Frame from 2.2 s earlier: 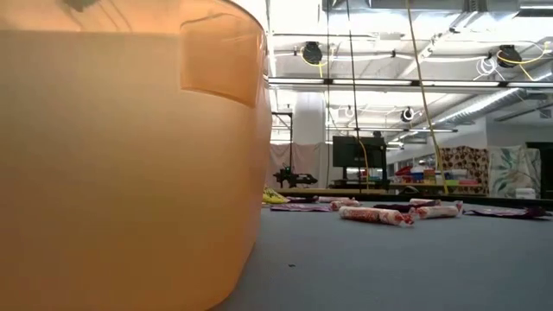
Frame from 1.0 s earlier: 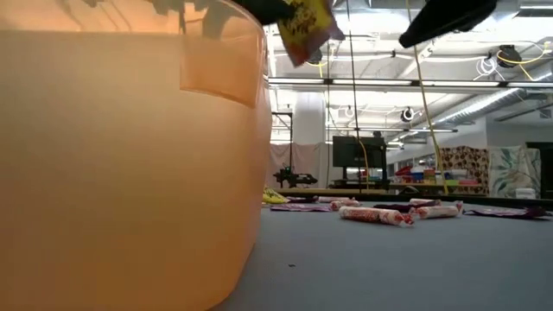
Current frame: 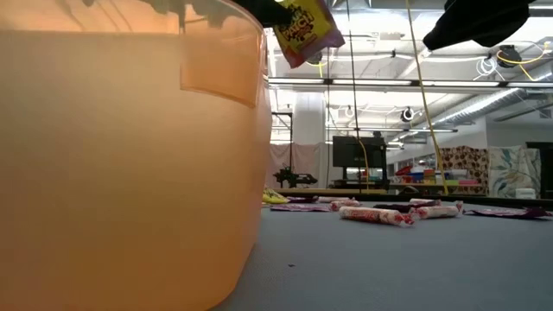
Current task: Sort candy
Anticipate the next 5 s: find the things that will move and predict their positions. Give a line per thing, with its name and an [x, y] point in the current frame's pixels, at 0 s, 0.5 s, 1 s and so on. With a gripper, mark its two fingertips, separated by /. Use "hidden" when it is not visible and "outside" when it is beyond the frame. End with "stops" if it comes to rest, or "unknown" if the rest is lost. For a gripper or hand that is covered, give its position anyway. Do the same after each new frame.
yellow and purple candy packet: [307, 29] [309, 21] [307, 25] [294, 35] [283, 36] hidden hidden hidden hidden hidden hidden
robot's left gripper: [289, 11]/[289, 10] [287, 0]/[287, 2] [287, 3]/[287, 2] [277, 27]/[278, 25] [201, 69]/[201, 67] [173, 114]/[173, 113] [182, 120]/[182, 116] [194, 122]/[197, 115] [211, 108]/[215, 99] stops
robot's right gripper: [439, 32]/[428, 46] [439, 33]/[427, 46] [439, 33]/[427, 46] [438, 34]/[426, 46] [419, 35]/[411, 42] [362, 69]/[362, 68] [314, 106]/[314, 105] [291, 125]/[294, 127] [290, 180]/[297, 184] [276, 189]/[288, 194] [280, 192]/[288, 194]

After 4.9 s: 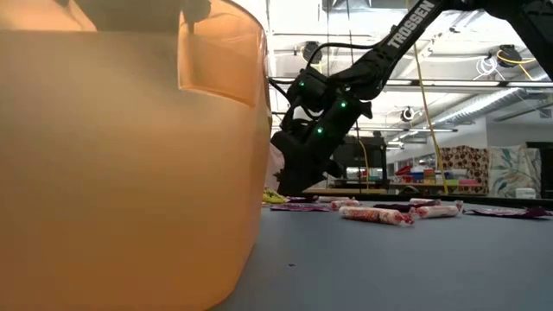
yellow candy packet: [270, 197] [269, 196] [283, 196] [297, 196] [303, 196] [301, 195] [300, 196] [299, 196] [300, 191] [302, 135] [305, 79]
robot's left gripper: [213, 106]/[216, 98] [214, 106]/[216, 97] [214, 106]/[215, 98] [214, 105]/[215, 98] [214, 106]/[215, 97] [213, 106]/[215, 98] [213, 106]/[215, 98] [213, 106]/[215, 98] [213, 106]/[215, 98] [213, 106]/[215, 98] [257, 52]/[263, 36]
robot's right gripper: [279, 192]/[288, 194] [277, 204]/[284, 206] [280, 206]/[280, 206] [320, 197]/[320, 197] [326, 199]/[328, 199] [315, 204]/[322, 204] [313, 187]/[320, 188] [312, 206]/[321, 205] [312, 205]/[313, 205] [312, 145]/[312, 146] [329, 53]/[329, 53]

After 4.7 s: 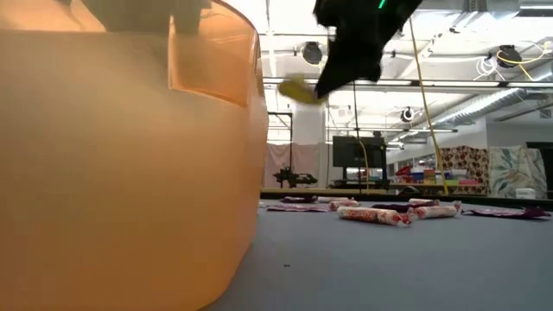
yellow candy packet: [302, 90] [307, 69] [313, 47] [315, 38] [313, 36] [303, 16] [280, 3] [268, 5] [264, 6] [255, 3] [253, 2]
robot's left gripper: [225, 94]/[228, 83] [281, 15]/outside [294, 12]/outside [291, 27]/[302, 12] [300, 19]/[301, 16] outside outside outside outside outside outside
robot's right gripper: [315, 94]/[315, 94] [341, 28]/[341, 28] [332, 45]/[332, 45] [330, 44]/[330, 44] [330, 44]/[330, 44] [328, 57]/[333, 63] [367, 47]/[366, 56] [359, 36]/[360, 40] [359, 37]/[360, 41] [356, 32]/[357, 37] [356, 32]/[357, 37]

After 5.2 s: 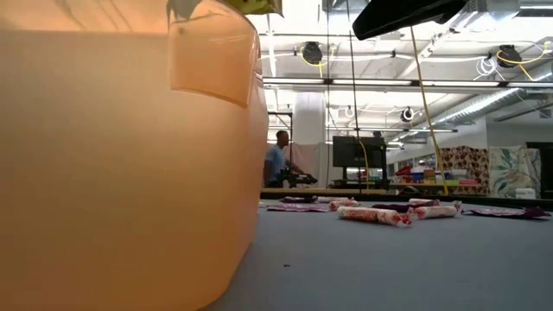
yellow candy packet: [253, 3] [254, 10] [254, 17] hidden hidden hidden hidden hidden hidden hidden hidden
robot's left gripper: outside outside outside [205, 55]/[204, 54] [185, 81]/[184, 80] [182, 96]/[181, 96] [189, 101]/[183, 95] [209, 61]/[207, 57] [212, 63]/[212, 62] [216, 59]/[217, 57] [218, 63]/[221, 61]
robot's right gripper: [356, 32]/[357, 37] [356, 32]/[357, 37] [356, 32]/[358, 37] [357, 33]/[358, 39] [357, 33]/[358, 38] [356, 32]/[358, 38] [337, 46]/[342, 50] [297, 117]/[299, 116] [271, 153]/[273, 155] [263, 188]/[265, 188] [261, 212]/[262, 210]

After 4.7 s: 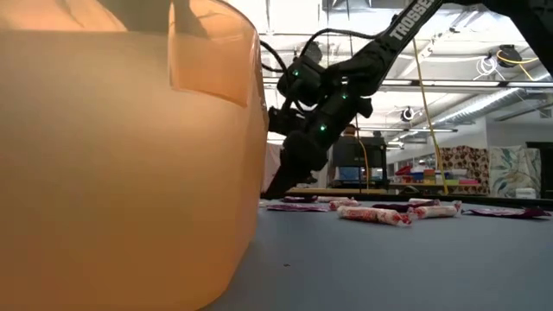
yellow and purple candy packet: hidden hidden hidden hidden hidden hidden hidden hidden [267, 190] [263, 202] [262, 203]
robot's left gripper: [216, 59]/[218, 58] [218, 63]/[221, 61] [218, 63]/[221, 62] [218, 63]/[221, 62] [218, 63]/[221, 62] [219, 62]/[221, 61] [219, 62]/[221, 61] [219, 64]/[221, 64] [219, 75]/[221, 75] [220, 83]/[222, 84] [220, 83]/[222, 84]
robot's right gripper: [264, 197]/[265, 195] [262, 214]/[263, 213] [261, 210]/[261, 210] [252, 195]/[253, 192] [246, 205]/[247, 199] [247, 212]/[248, 211] [261, 196]/[261, 196] [268, 160]/[268, 160] [280, 151]/[280, 151] [286, 165]/[286, 165] [268, 207]/[271, 204]

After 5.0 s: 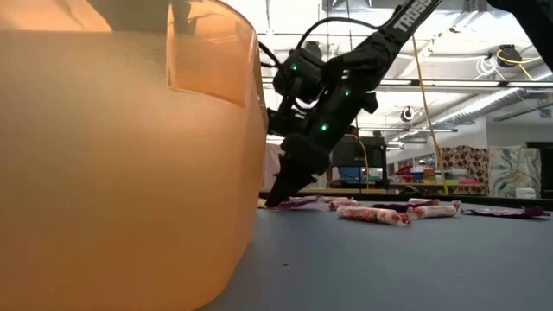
yellow and purple candy packet: [262, 203] [263, 191] [268, 167] [286, 103] [301, 53] [308, 39] [301, 38] [294, 42] [292, 48] [292, 51] [289, 53]
robot's left gripper: [220, 83]/[222, 84] [220, 83]/[222, 84] [220, 83]/[222, 84] [253, 46]/[253, 45] [268, 50]/[259, 52] [280, 22]/[273, 29] [284, 11]/[277, 14] [279, 15]/[279, 15] [272, 30]/[272, 30] stops
robot's right gripper: [268, 207]/[271, 204] [271, 211]/[271, 211] [277, 171]/[277, 171] [299, 96]/[299, 96] [314, 57]/[314, 57] [323, 42]/[323, 43] [318, 37]/[318, 38] [315, 45]/[315, 45] [324, 78]/[320, 83] [316, 57]/[316, 66] [303, 68]/[303, 69]

